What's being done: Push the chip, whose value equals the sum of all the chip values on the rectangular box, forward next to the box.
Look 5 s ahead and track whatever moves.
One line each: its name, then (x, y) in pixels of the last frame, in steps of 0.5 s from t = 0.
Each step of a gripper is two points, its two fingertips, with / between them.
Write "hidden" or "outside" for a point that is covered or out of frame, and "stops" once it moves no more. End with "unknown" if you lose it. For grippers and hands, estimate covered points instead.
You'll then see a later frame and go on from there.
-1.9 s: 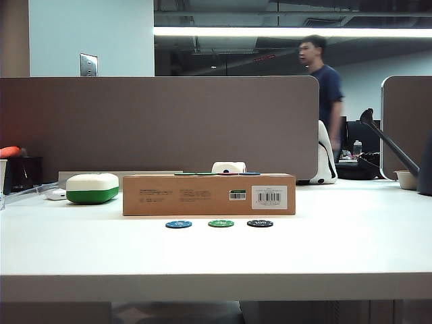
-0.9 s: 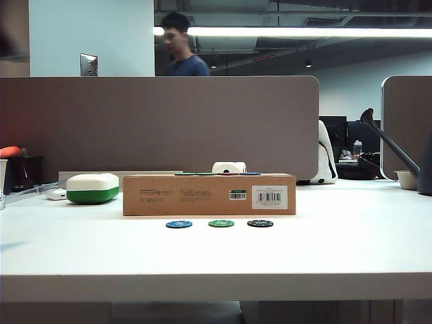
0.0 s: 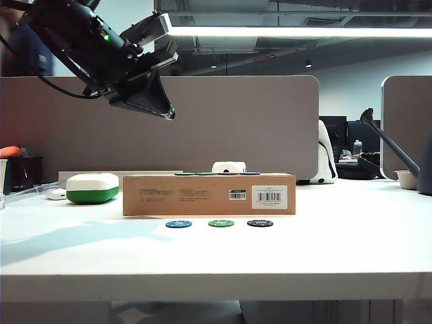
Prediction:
black poker chip: (260, 223) (260, 223) (260, 223) (260, 223) (260, 223) (257, 220) (256, 217) stops
robot's right gripper: outside outside (344, 93)/(344, 93) (274, 225)/(274, 225) (263, 229)/(263, 229) (258, 227)/(258, 227) (258, 223)/(258, 223) (257, 222)/(257, 222) (258, 220)/(258, 220) (278, 170)/(278, 170) (340, 104)/(340, 104)

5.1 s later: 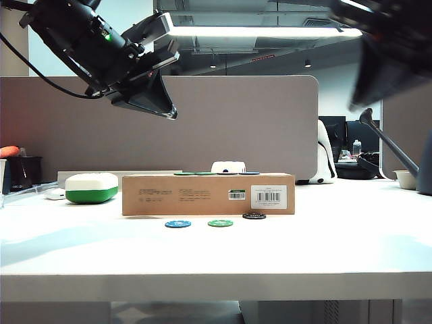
robot's left gripper: (178, 115)/(178, 115) (178, 115)/(178, 115) (178, 115)/(178, 115) (177, 111)/(177, 111) (158, 21)/(158, 21) outside outside outside outside outside outside
robot's right gripper: (354, 111)/(354, 111) (415, 185)/(415, 185) (413, 165)/(413, 165) (405, 141)/(405, 141) stops

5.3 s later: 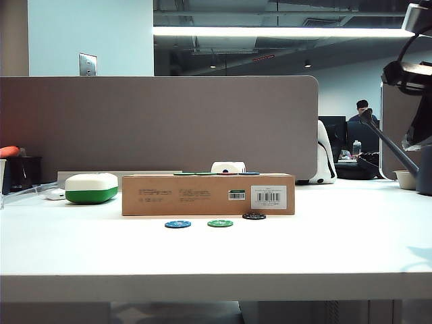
robot's right gripper: (405, 141)/(405, 141) (405, 141)/(405, 141) (405, 141)/(405, 141) (405, 141)/(405, 141) (405, 141)/(405, 141) outside outside outside outside outside outside

